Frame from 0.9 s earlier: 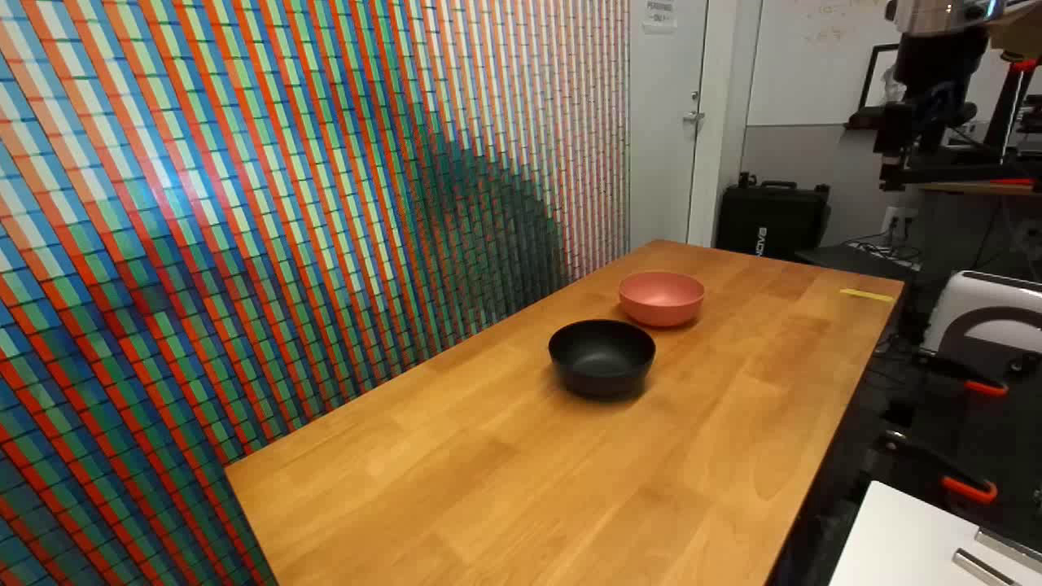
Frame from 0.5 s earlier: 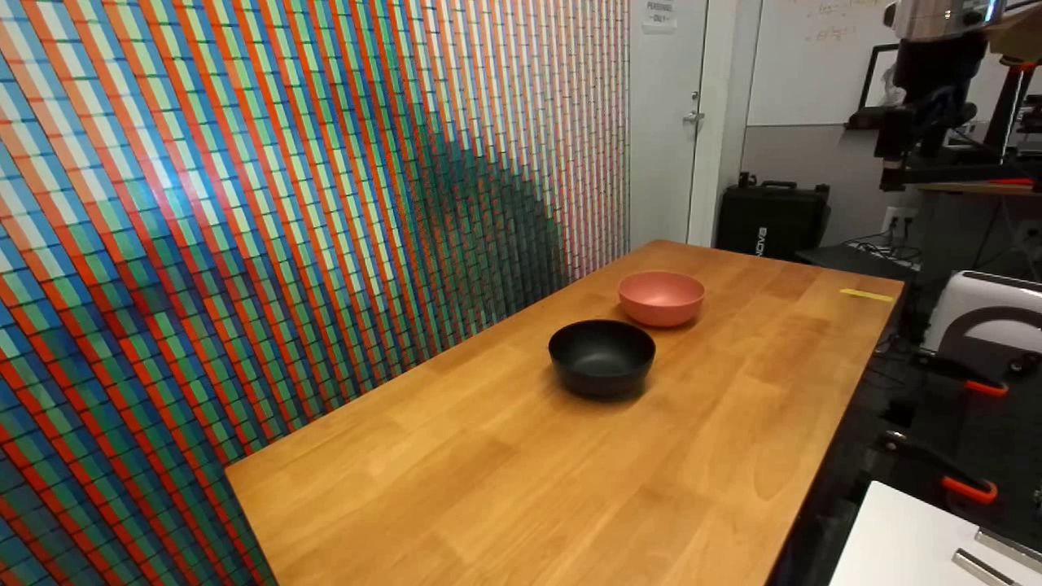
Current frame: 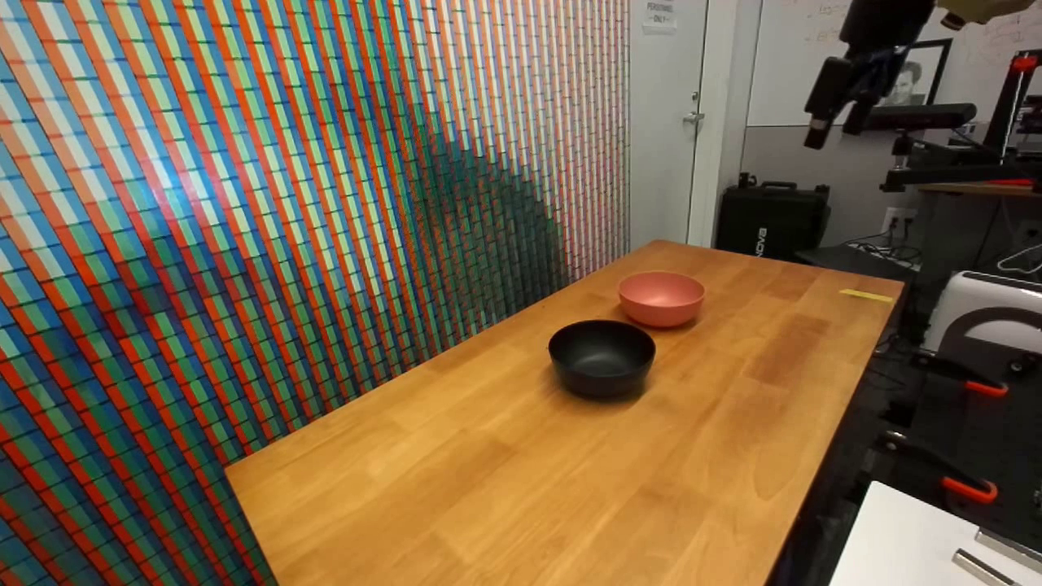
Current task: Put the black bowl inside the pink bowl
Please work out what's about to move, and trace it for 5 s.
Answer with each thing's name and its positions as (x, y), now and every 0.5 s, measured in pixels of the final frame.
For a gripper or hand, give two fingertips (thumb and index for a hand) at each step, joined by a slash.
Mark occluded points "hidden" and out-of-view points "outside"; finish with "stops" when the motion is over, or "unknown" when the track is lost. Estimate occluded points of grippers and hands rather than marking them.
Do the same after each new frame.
black bowl: (602, 356) (602, 356) (602, 356) (602, 356) (602, 356) (602, 356) (604, 356) (608, 354) (604, 341) (601, 302) (625, 255)
human hand: outside (1029, 244)/(1005, 247) (996, 261)/(967, 264) (994, 286)/(959, 283) (994, 309)/(953, 302) (998, 319)/(956, 318) (1001, 325)/(960, 327) (1001, 316)/(963, 314) (994, 285)/(961, 282) (992, 248)/(965, 245) (1011, 243)/(985, 239)
gripper: (850, 132)/(815, 147) (738, 166)/(701, 175) (698, 246)/(660, 261) (682, 263)/(642, 282) (672, 281)/(633, 302) (683, 312)/(645, 335) (674, 333)/(642, 353) (655, 350)/(644, 356) (643, 337)/(639, 339) (640, 289)/(637, 290) (663, 239)/(661, 240)

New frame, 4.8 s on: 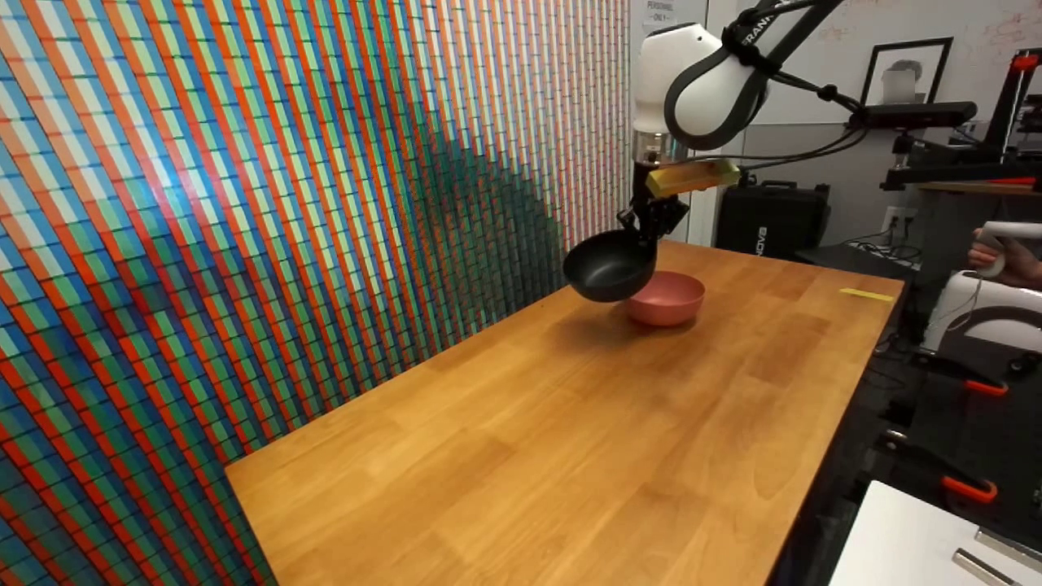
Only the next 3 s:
black bowl: (609, 265) (650, 239) (659, 255) (663, 274) (664, 288) stops
human hand: (1003, 238)/(975, 233) (1024, 251)/(1000, 250) (1013, 259)/(987, 255) (1006, 253)/(978, 248) (1011, 217)/(986, 214) (1020, 161)/(996, 166) (1002, 153)/(976, 161)
gripper: (650, 257)/(647, 257) (690, 230)/(687, 230) (705, 241)/(703, 242) (704, 251)/(690, 253) (705, 233)/(667, 239) (691, 184)/(651, 191) (694, 140)/(665, 146)

